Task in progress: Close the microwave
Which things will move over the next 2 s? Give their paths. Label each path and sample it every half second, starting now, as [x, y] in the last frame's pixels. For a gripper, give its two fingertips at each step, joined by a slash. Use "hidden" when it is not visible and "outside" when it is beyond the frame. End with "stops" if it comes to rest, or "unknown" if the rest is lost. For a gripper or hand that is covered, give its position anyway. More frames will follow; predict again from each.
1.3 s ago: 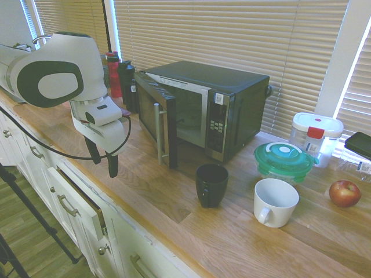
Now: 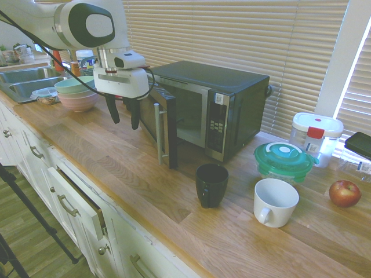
microwave door: [155, 118] [158, 117] [170, 113] stops
robot gripper: [117, 123]/[134, 129] [138, 113]/[157, 118] [162, 105]/[183, 109] [164, 105]/[184, 108] [143, 120]/[163, 124]

